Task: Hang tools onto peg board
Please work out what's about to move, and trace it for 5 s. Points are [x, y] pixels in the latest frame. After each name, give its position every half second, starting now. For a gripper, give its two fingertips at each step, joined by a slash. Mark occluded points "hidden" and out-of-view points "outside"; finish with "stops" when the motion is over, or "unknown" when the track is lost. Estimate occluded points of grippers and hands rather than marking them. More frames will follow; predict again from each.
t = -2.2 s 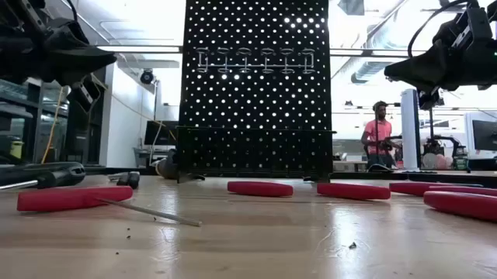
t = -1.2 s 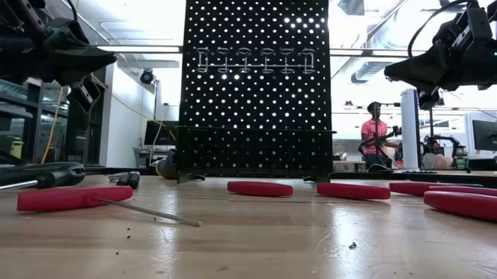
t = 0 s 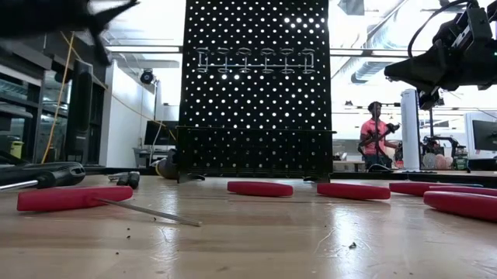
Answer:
ratchet wrench with black grip: hidden hidden hidden hidden hidden hidden hidden hidden [404, 70] [324, 72] [271, 87]
right gripper: [384, 74]/[385, 68] [385, 58]/[386, 53] outside outside [390, 89]/[381, 65] [495, 128]/[495, 116] outside outside [386, 51]/[376, 43] [338, 64]/[330, 53] [304, 84]/[289, 70]

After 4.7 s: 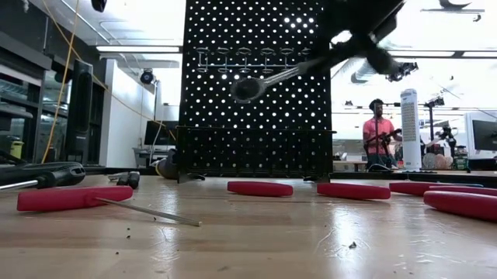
ratchet wrench with black grip: [291, 73] [261, 94] [258, 148] [260, 166] stops
small red T-handle hex key: [421, 188] [421, 188] [421, 188] [421, 188] [421, 188] [421, 188] [420, 188] [411, 189] [413, 158] [371, 60] hidden
left gripper: outside outside outside outside outside [106, 25]/[106, 46] [106, 26]/[106, 48] [107, 27]/[107, 49] [113, 22]/[114, 41] [130, 15]/[137, 20] outside
right gripper: [318, 70]/[311, 57] [297, 91]/[279, 77] [286, 97]/[267, 75] [314, 64]/[286, 33] [367, 91]/[368, 67] [405, 145]/[448, 140] [411, 178]/[454, 181] [418, 188]/[435, 190] [435, 162]/[443, 163] [392, 80]/[400, 83] outside

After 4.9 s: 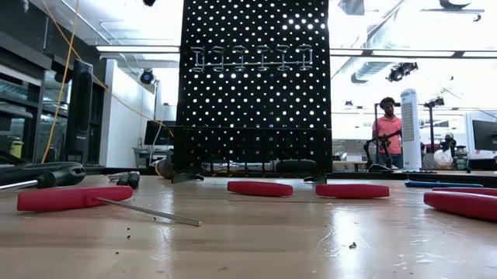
small red T-handle hex key: hidden [302, 2] [303, 6] [306, 12] [302, 20] [301, 31] [301, 51] stops
right gripper: outside outside outside [304, 17]/[309, 16] [301, 31]/[307, 30] [300, 39]/[307, 37] [315, 31]/[292, 19] [320, 11]/[298, 3] [314, 14]/[299, 8] [308, 18]/[299, 13] [308, 27]/[302, 22]

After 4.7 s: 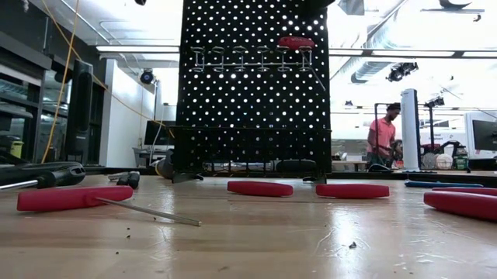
small red T-handle hex key: [301, 52] [301, 52] [301, 53] [301, 53] [298, 56] [293, 58] stops
black pegboard with basket: [254, 89] [254, 89] [254, 89] [254, 89] [250, 90] [245, 91] stops
right gripper: [306, 19]/[300, 16] [309, 31]/[303, 27] [313, 43]/[307, 39] [315, 45]/[309, 41] [310, 51]/[305, 46] [302, 53]/[297, 48] [304, 45]/[298, 41] [307, 31]/[301, 26] [309, 18]/[301, 11] [310, 36]/[290, 17] [309, 52]/[289, 30]

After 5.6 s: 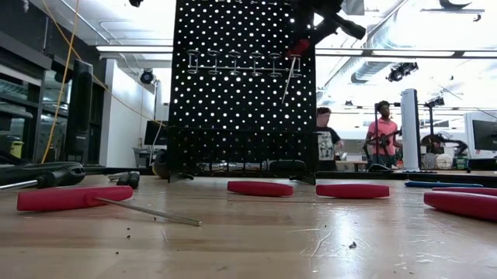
small red T-handle hex key: [295, 60] [298, 54] [307, 42] [315, 33] [311, 43] [308, 50] [305, 56] [304, 60] stops
right gripper: [303, 49]/[295, 42] [305, 43]/[300, 37] [314, 32]/[309, 26] [321, 24]/[316, 18] [317, 34]/[312, 28] [318, 39]/[312, 31] [346, 27]/[337, 12] [381, 21]/[386, 17] [436, 62]/[456, 77] [467, 136]/[489, 147] [466, 192]/[495, 193]

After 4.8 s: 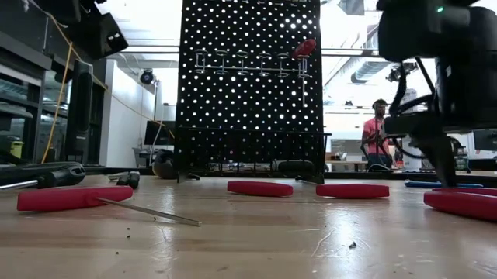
red T-handle hex key: [468, 193] [492, 195] [445, 151] [399, 106] [370, 97] [370, 143] [370, 189] [370, 189] [373, 189] [329, 93] hidden
red T-handle hex key: [353, 191] [353, 191] [353, 191] [353, 191] [351, 191] [346, 192] [341, 194] stops
left gripper: outside outside outside outside outside outside [194, 17]/[200, 26] [194, 18]/[200, 27] [192, 8]/[197, 16] outside outside
right gripper: [453, 191]/[495, 194] [493, 192]/[495, 193] [448, 142]/[448, 142] [404, 93]/[399, 91] [375, 75]/[366, 72] [370, 107]/[355, 100] [365, 138]/[344, 128] [380, 172]/[362, 170] [392, 193]/[383, 195] [346, 89]/[342, 87] outside

